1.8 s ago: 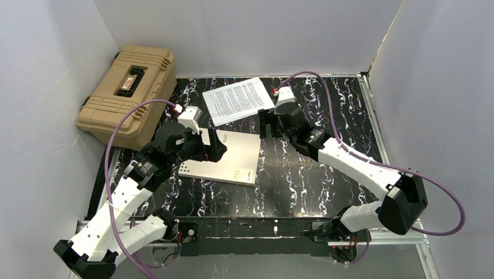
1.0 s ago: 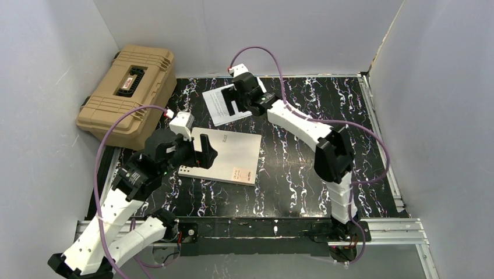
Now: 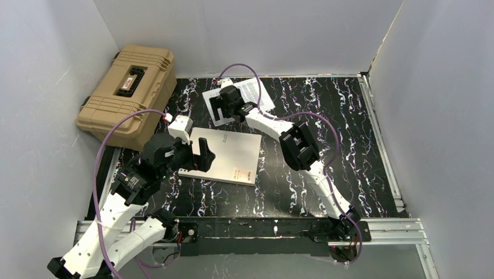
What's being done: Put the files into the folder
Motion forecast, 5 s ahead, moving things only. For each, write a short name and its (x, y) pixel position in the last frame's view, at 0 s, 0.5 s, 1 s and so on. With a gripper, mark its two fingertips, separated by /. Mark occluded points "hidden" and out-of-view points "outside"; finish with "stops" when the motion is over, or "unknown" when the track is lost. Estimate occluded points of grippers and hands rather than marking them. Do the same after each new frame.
printed white paper sheets: (239, 101) (240, 102) (250, 104) (266, 105) (280, 111) (289, 117) stops
beige folder with black interior: (222, 156) (222, 156) (222, 156) (222, 156) (222, 156) (222, 156) (222, 156) (222, 156) (222, 156) (223, 158) (230, 161)
robot's left gripper: (193, 150)/(215, 154) (192, 150)/(214, 154) (193, 150)/(214, 154) (193, 150)/(214, 154) (193, 150)/(215, 154) (194, 150)/(216, 154) (196, 160)/(217, 157) (198, 184)/(217, 174) (206, 188)/(224, 176) (207, 184)/(225, 173) (205, 177)/(224, 168)
robot's right gripper: (217, 112)/(234, 107) (229, 113)/(246, 108) (245, 116)/(261, 112) (264, 121)/(281, 121) (294, 123)/(311, 128) (304, 127)/(322, 133) (275, 116)/(295, 116) (240, 122)/(258, 117) (231, 134)/(247, 129) (233, 140)/(247, 134) (242, 150)/(255, 145)

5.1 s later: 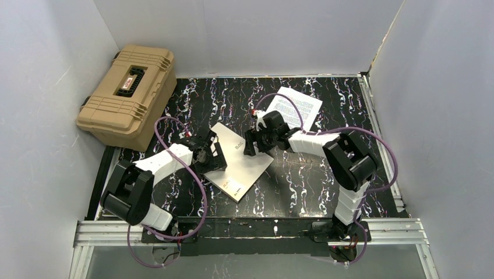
printed white paper sheets: (289, 117) (290, 117) (300, 114) (307, 112) stops
beige folder with black interior: (233, 162) (242, 165) (253, 165) (259, 163) (259, 163) (259, 163) (258, 163) (257, 163) (256, 161) (254, 157) (255, 155)
robot's left gripper: (206, 177)/(225, 168) (212, 173)/(232, 167) (226, 162)/(246, 158) (229, 160)/(249, 157) (223, 175)/(243, 171) (229, 183)/(247, 177) (230, 183)/(248, 177) (230, 184)/(247, 177) (230, 184)/(246, 177) (231, 186)/(246, 178) (240, 176)/(252, 170)
robot's right gripper: (244, 153)/(258, 148) (254, 164)/(269, 160) (267, 173)/(284, 171) (271, 177)/(289, 177) (276, 183)/(296, 183) (272, 185)/(291, 186) (270, 185)/(288, 187) (270, 178)/(286, 182) (271, 174)/(285, 180) (270, 155)/(276, 159) (265, 167)/(271, 171)

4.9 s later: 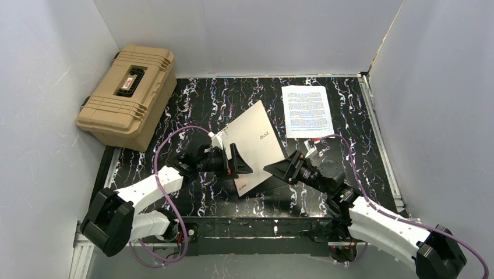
beige folder with black interior: (255, 155) (255, 155) (255, 154) (256, 152) (257, 150) (258, 149) (259, 149) (259, 152) (258, 157) (258, 164) (258, 166)
robot's left gripper: (240, 176)/(252, 170) (240, 178)/(252, 172) (240, 180)/(252, 174) (236, 180)/(249, 173) (228, 156)/(244, 150) (222, 143)/(239, 133) (224, 133)/(239, 123) (223, 134)/(232, 129) (221, 135)/(222, 135) (219, 142)/(219, 142) (220, 143)/(220, 143)
robot's right gripper: (265, 166)/(270, 171) (267, 166)/(274, 168) (269, 163)/(275, 163) (274, 160)/(274, 160) (273, 155)/(273, 155) (267, 150)/(267, 150) (256, 157)/(256, 157) (244, 166)/(244, 166) (234, 167)/(234, 167) (222, 174)/(233, 165) (242, 169)/(265, 154)

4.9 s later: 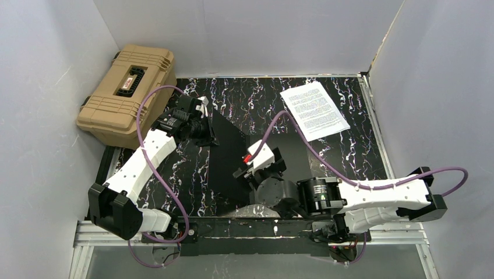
robot's left gripper: (219, 143)/(219, 143) (215, 145)/(215, 145) (199, 154)/(206, 152) (185, 155)/(202, 150) (184, 159)/(202, 155) (186, 160)/(204, 156) (186, 160)/(204, 156) (188, 161)/(206, 157) (198, 162)/(215, 156) (212, 170)/(228, 166) (214, 177)/(228, 173)
robot's right gripper: (239, 169)/(261, 154) (254, 163)/(276, 152) (251, 168)/(272, 159) (250, 171)/(270, 164) (251, 169)/(267, 167) (254, 164)/(260, 163) (255, 161)/(261, 161) (256, 161)/(263, 161) (251, 155)/(260, 154) (251, 164)/(255, 163) (255, 169)/(257, 169)

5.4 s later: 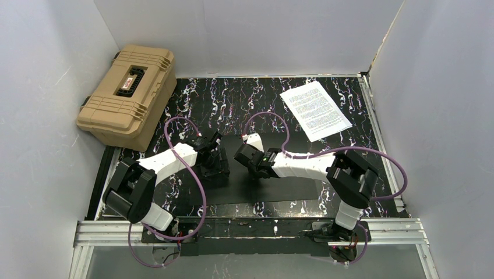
robot's right gripper: (256, 172)/(258, 172) (257, 173)/(257, 173) (258, 174)/(258, 174) (259, 174)/(259, 174) (262, 172)/(262, 172) (259, 165)/(259, 165) (264, 154)/(264, 154) (271, 171)/(271, 171) (260, 172)/(260, 172) (256, 169)/(256, 169) (257, 161)/(257, 161)

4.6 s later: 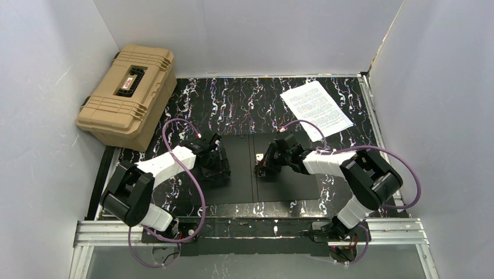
printed white paper sheets: (316, 111) (316, 111) (316, 111) (316, 111) (316, 111) (316, 111) (316, 111) (316, 111) (318, 107) (310, 103) (290, 106)
robot's left gripper: (216, 179)/(230, 174) (216, 179)/(230, 174) (216, 179)/(230, 174) (221, 161)/(237, 156) (222, 148)/(239, 143) (207, 144)/(227, 144) (208, 151)/(227, 154) (207, 153)/(226, 156) (205, 152)/(225, 155) (204, 151)/(224, 155) (199, 150)/(220, 153)
robot's right gripper: (256, 167)/(256, 167) (257, 156)/(257, 156) (259, 145)/(259, 145) (278, 123)/(289, 127) (304, 109)/(325, 113) (320, 109)/(339, 115) (333, 105)/(351, 113) (331, 107)/(345, 113) (338, 110)/(339, 110) (333, 108)/(333, 108) (318, 111)/(318, 111)

